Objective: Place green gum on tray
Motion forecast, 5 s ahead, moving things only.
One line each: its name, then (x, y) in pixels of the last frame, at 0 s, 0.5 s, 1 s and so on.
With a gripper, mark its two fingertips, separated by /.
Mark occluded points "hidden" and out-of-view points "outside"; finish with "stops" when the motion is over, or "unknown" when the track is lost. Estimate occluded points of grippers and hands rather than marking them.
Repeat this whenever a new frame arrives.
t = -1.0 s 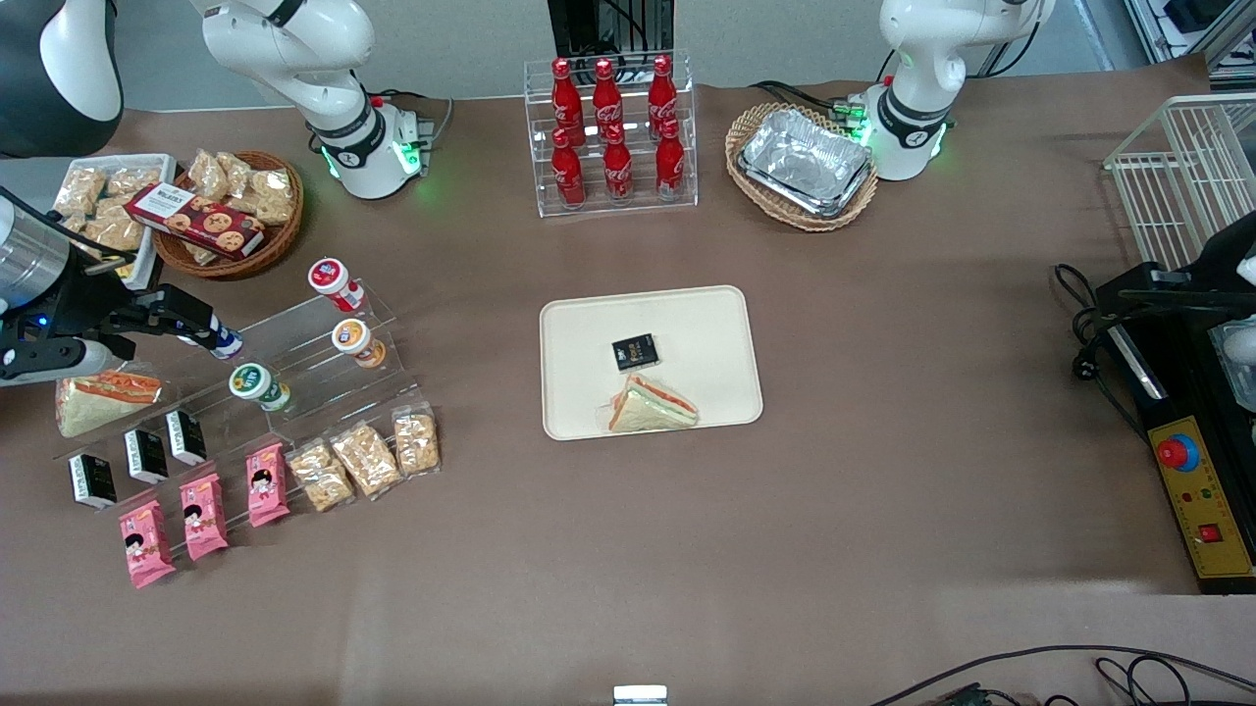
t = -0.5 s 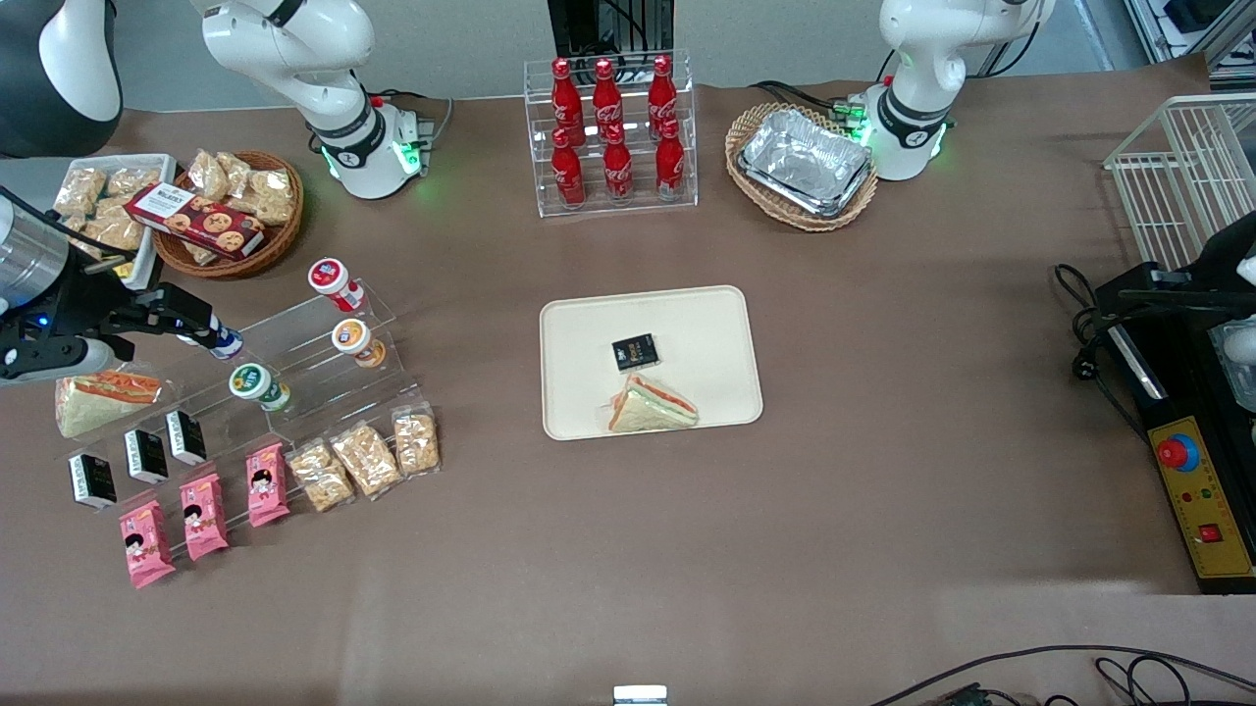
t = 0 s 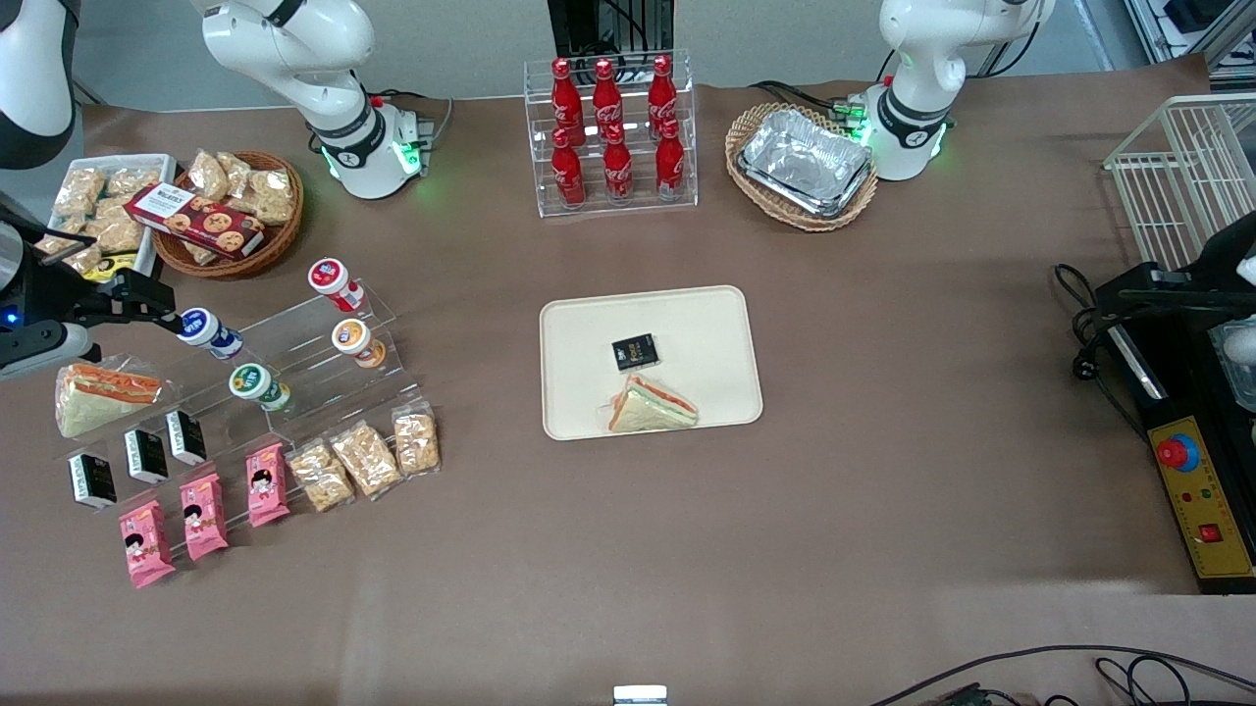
green gum bottle: (259, 386) (259, 386) (259, 386) (259, 386) (259, 386) (265, 386) (260, 392) (230, 371) (265, 339) (387, 332) (509, 324)
gripper: (105, 353)/(180, 327) (144, 358)/(211, 330) (190, 378)/(251, 351) (207, 387)/(263, 363) (228, 386)/(281, 364) (242, 386)/(279, 372) (241, 390)/(274, 379) (200, 367)/(237, 354) (242, 320)/(283, 310) (411, 261)/(452, 261) (530, 288)/(563, 294)

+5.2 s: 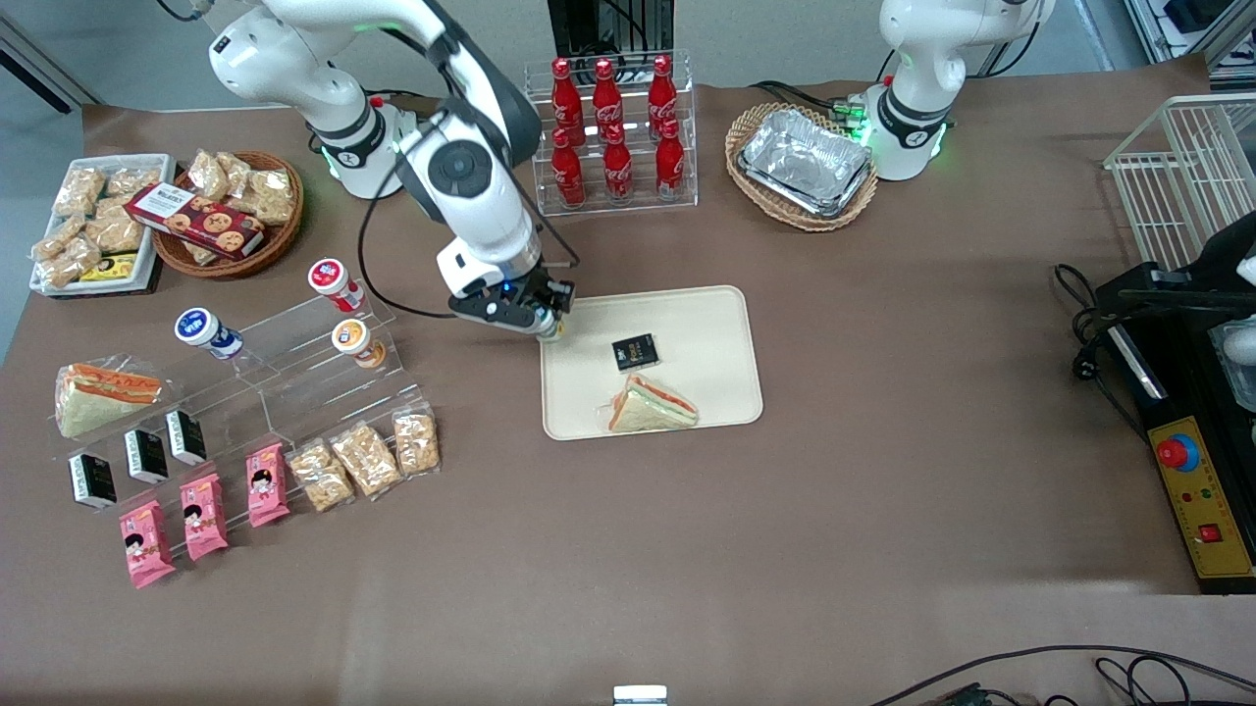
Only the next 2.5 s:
gripper: (530, 306)/(561, 313) (543, 328)/(571, 336) (552, 319)/(582, 328) (545, 317)/(592, 329) (496, 279)/(556, 288) (401, 275)/(472, 288)

